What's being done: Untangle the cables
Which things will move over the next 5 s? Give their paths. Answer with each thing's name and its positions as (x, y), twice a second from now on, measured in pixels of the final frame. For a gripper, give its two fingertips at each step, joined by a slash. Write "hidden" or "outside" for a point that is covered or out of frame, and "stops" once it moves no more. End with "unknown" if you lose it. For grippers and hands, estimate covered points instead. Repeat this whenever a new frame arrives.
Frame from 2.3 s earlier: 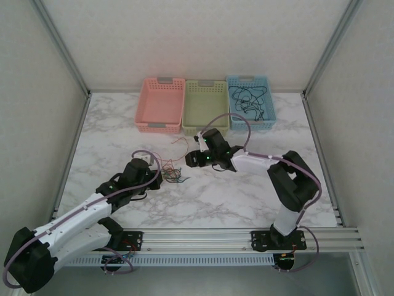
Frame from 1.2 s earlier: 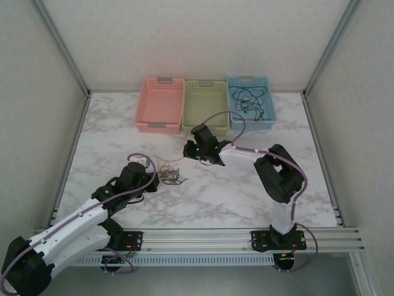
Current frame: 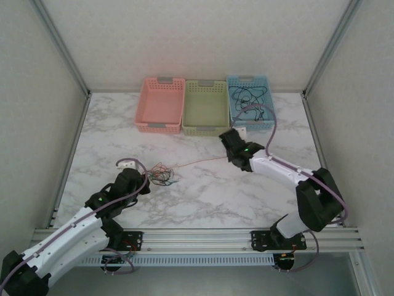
green cable: (161, 178) (164, 177) (162, 177) (162, 178) (164, 178) (164, 178) (164, 178) (164, 178) (168, 176) (174, 173) (170, 171)
green cable: (164, 178) (171, 179) (168, 179) (168, 179) (169, 179) (169, 179) (169, 179) (169, 179) (174, 176) (188, 170) (224, 165)
red cable: (160, 174) (172, 174) (171, 175) (169, 175) (169, 174) (169, 174) (169, 174) (169, 173) (173, 171) (186, 167) (216, 166)
red cable: (188, 164) (210, 164) (211, 164) (203, 163) (191, 163) (184, 165) (185, 165) (185, 165) (191, 164) (207, 160) (245, 152)
black cable: (163, 176) (171, 178) (169, 177) (168, 178) (169, 177) (169, 177) (169, 177) (169, 177) (174, 174) (189, 168) (231, 160)
robot's right gripper: (241, 149)/(241, 149) (275, 146)/(275, 146) (274, 147)/(274, 147) (242, 152)/(252, 153) (207, 151)/(216, 150) (180, 170)/(185, 169) (176, 168)/(180, 168) (178, 168)/(179, 168) (187, 162)/(187, 162) (219, 154)/(219, 154) (267, 151)/(267, 151)

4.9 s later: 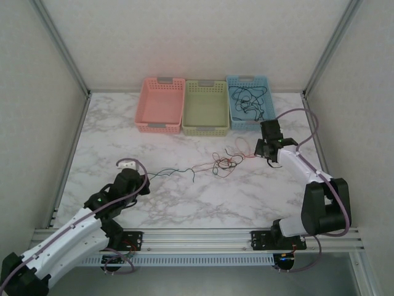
green cable: (172, 172) (158, 166) (143, 159) (137, 152) (142, 144) (177, 147) (176, 137) (159, 99) (157, 99) (154, 106) (155, 107)
green cable: (223, 165) (226, 164) (229, 162) (228, 161) (224, 160) (221, 158) stops
red cable: (216, 166) (212, 164) (208, 162) (205, 160) (201, 159) (209, 167) (207, 163) stops
red cable: (244, 152) (250, 156) (255, 159) (258, 162) (257, 162) (249, 154) (245, 152) stops
robot's left gripper: (145, 177)/(145, 177) (134, 174)/(134, 174) (110, 168)/(111, 168) (93, 165)/(93, 165) (119, 153)/(119, 153) (156, 151)/(156, 151) (154, 137)/(155, 137) (143, 100)/(144, 100) (149, 95)/(154, 92) (146, 101)/(158, 94) (168, 158)/(180, 157)
robot's right gripper: (266, 151)/(266, 151) (269, 151)/(269, 151) (272, 151)/(272, 152) (273, 153)/(273, 153) (267, 155)/(268, 155) (255, 149)/(255, 149) (251, 149)/(251, 149) (250, 149)/(251, 149) (250, 149)/(250, 149) (250, 149)/(250, 149) (246, 151)/(247, 151)

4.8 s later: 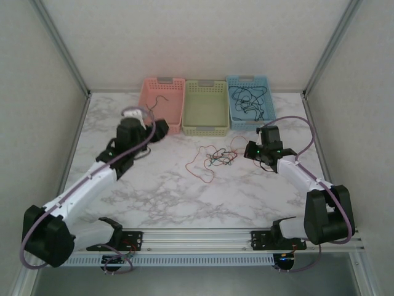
green cable: (219, 158) (219, 158) (219, 158) (219, 158) (219, 158) (218, 158) (212, 157) (176, 153) (157, 152) (144, 149) hidden
red cable: (207, 163) (207, 163) (207, 163) (207, 163) (207, 163) (207, 164) (204, 169) (196, 162) (187, 170) (178, 170) (172, 163)
red cable: (244, 152) (243, 153) (242, 153) (242, 153) (242, 153) (242, 153) (239, 154) (236, 156) (238, 162) stops
black cable: (224, 156) (224, 156) (224, 156) (224, 156) (224, 156) (224, 156) (220, 157) (219, 153) (220, 165) (221, 167) (220, 161)
robot's left gripper: (155, 127)/(167, 123) (179, 169)/(191, 169) (212, 153)/(222, 158) (220, 156)/(228, 163) (220, 158)/(228, 163) (221, 160)/(224, 162) (217, 159)/(217, 160) (171, 155)/(171, 155) (150, 157)/(150, 157) (128, 150)/(128, 150) (111, 142)/(111, 142)
robot's right gripper: (248, 150)/(248, 150) (244, 152)/(245, 152) (244, 153)/(244, 153) (245, 154)/(245, 154) (246, 155)/(246, 155) (246, 155)/(246, 155) (246, 155)/(246, 155) (252, 157)/(252, 157) (255, 158)/(255, 158) stops

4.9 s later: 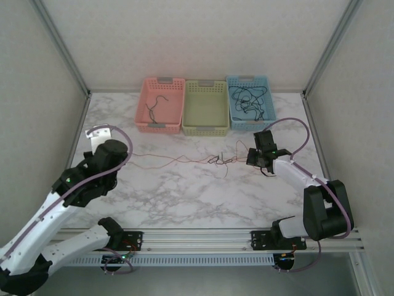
green cable: hidden hidden (151, 118) (153, 103) (153, 110) (154, 117) stops
red cable: (171, 160) (180, 171) (189, 183) stops
black cable: (220, 160) (222, 166) (225, 171) stops
robot's left gripper: (105, 141)/(105, 141) (138, 145)/(138, 145) (147, 130)/(148, 130) (152, 108)/(152, 108) (157, 97)/(158, 97) (155, 109)/(164, 107) (165, 151)/(174, 151) (169, 186)/(179, 187) (162, 190)/(174, 192) (166, 194)/(173, 194) (151, 186)/(165, 185)
robot's right gripper: (255, 158)/(255, 158) (254, 158)/(254, 158) (254, 157)/(254, 157) (254, 157)/(254, 157) (253, 157)/(253, 158) (253, 158)/(253, 158) (251, 159)/(251, 159) stops

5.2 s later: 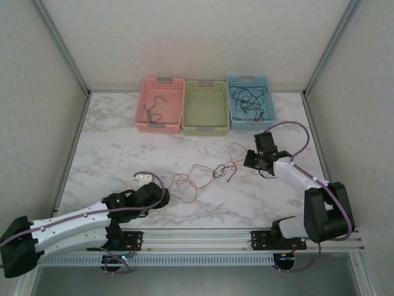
red cable: (189, 183) (189, 183) (188, 180) (187, 176) (167, 159) (90, 162) (146, 158) (157, 128) (198, 70) (200, 93) (206, 101)
black cable: (225, 171) (225, 171) (225, 171) (225, 171) (217, 160) (227, 177) stops
robot's left gripper: (152, 193)/(165, 192) (160, 195)/(174, 190) (166, 193)/(173, 190) (159, 175)/(159, 175) (121, 150)/(121, 150) (77, 146)/(78, 146) (114, 142)/(115, 142) (171, 88)/(171, 88) (196, 49)/(196, 49) (205, 57)/(205, 57) (210, 71)/(211, 71)

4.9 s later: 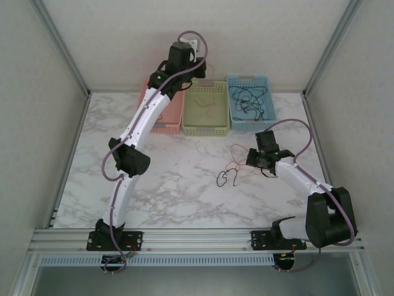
red cable: (206, 99) (207, 112) stops
red cable: (238, 160) (238, 160) (238, 160) (236, 160) (213, 170) (199, 172) (189, 172) (200, 169) (210, 166) (214, 165) (216, 165)
black cable: (227, 177) (227, 177) (227, 177) (227, 177) (217, 183) (210, 183) (204, 182) (207, 181) stops
robot's left gripper: (209, 65)/(210, 65) (205, 94)/(216, 94) (186, 105)/(198, 105) (164, 164)/(175, 163) (154, 180)/(164, 178) (153, 181)/(164, 179) (162, 185)/(172, 183) (171, 185)/(181, 184) (180, 183)/(190, 184) (201, 184)/(211, 185) (207, 185)/(215, 186)
robot's right gripper: (254, 159)/(254, 159) (254, 159)/(254, 159) (253, 159)/(253, 159) (251, 161)/(251, 161) (223, 169)/(223, 170) (195, 173)/(195, 173) (198, 168)/(198, 168) (215, 160)/(215, 160) (223, 160)/(224, 160) (226, 162)/(227, 162) (228, 163)/(228, 163)

